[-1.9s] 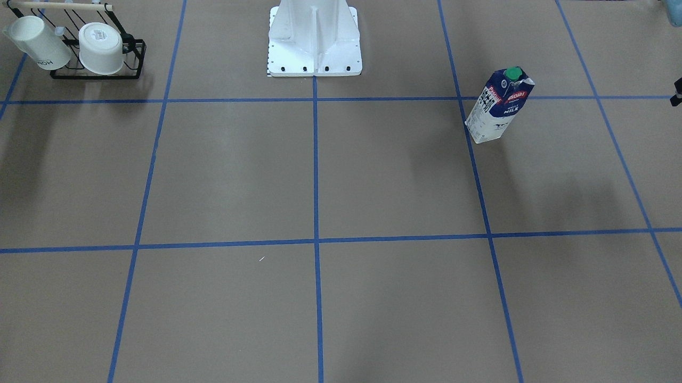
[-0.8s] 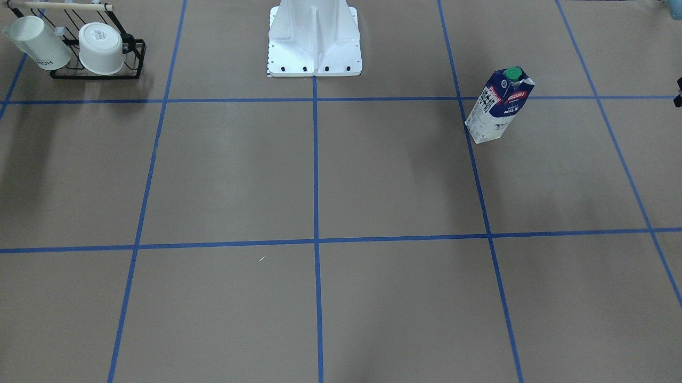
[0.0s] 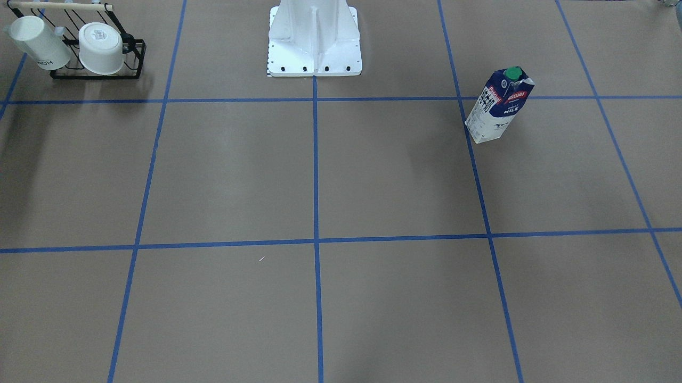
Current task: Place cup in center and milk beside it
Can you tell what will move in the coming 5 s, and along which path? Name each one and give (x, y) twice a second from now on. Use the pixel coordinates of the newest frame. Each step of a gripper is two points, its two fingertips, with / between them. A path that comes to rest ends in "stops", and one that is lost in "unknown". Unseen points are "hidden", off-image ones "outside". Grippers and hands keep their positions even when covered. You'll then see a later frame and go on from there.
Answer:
white cup with handle: hidden hidden hidden hidden hidden (30, 193) (119, 191) (239, 187) (291, 173) (311, 166) (309, 165)
robot's right gripper: outside outside outside outside outside outside (98, 193)/(96, 194) (219, 186)/(216, 186) (283, 161)/(281, 161) (297, 155)/(295, 155) (308, 157)/(296, 156)

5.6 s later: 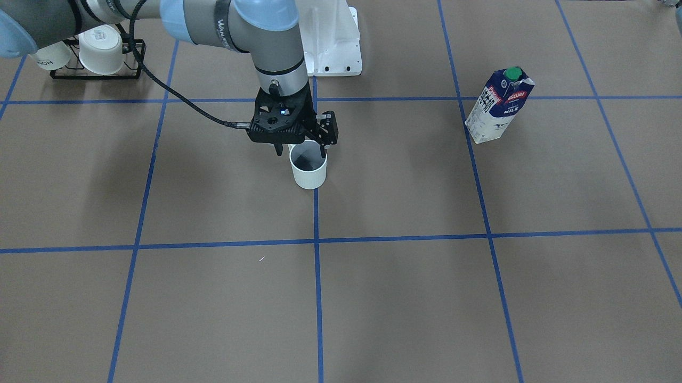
blue and white milk carton: (499, 105) (499, 105) (499, 105) (499, 105) (499, 105) (499, 105) (499, 105) (497, 104) (496, 103) (473, 108) (433, 118)
robot's left gripper: outside outside/(676, 130) (670, 130)/(629, 109) (603, 116)/(566, 100) (572, 95)/(532, 90) (534, 92)/(496, 93) (536, 85)/(499, 87) (528, 84)/(492, 86) (513, 87)/(492, 87) (511, 80)/(491, 79) (475, 81)/(454, 80)
robot's right gripper: (313, 161)/(269, 160) (218, 195)/(166, 202) (8, 214)/outside outside outside outside stops

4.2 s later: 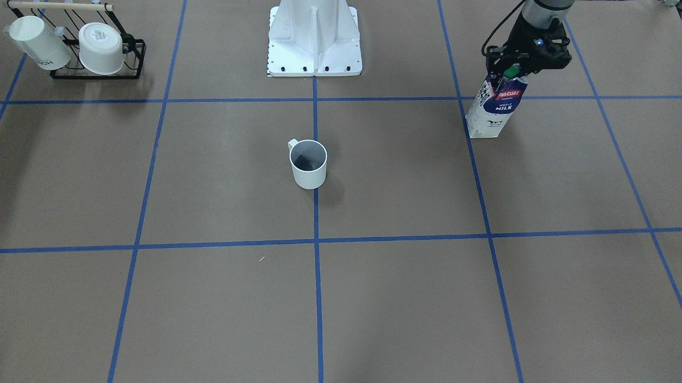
blue and white milk carton: (496, 102) (455, 112) (414, 122) (380, 134) (362, 147) (346, 160) stops
robot's left gripper: (512, 86)/(492, 86) (501, 78)/(481, 77) (438, 90)/(418, 91) (383, 127)/(363, 127) (359, 146)/(340, 146) (376, 144)/(333, 144) (480, 146)/(430, 140) (664, 161)/(611, 150) outside/(663, 147) outside outside

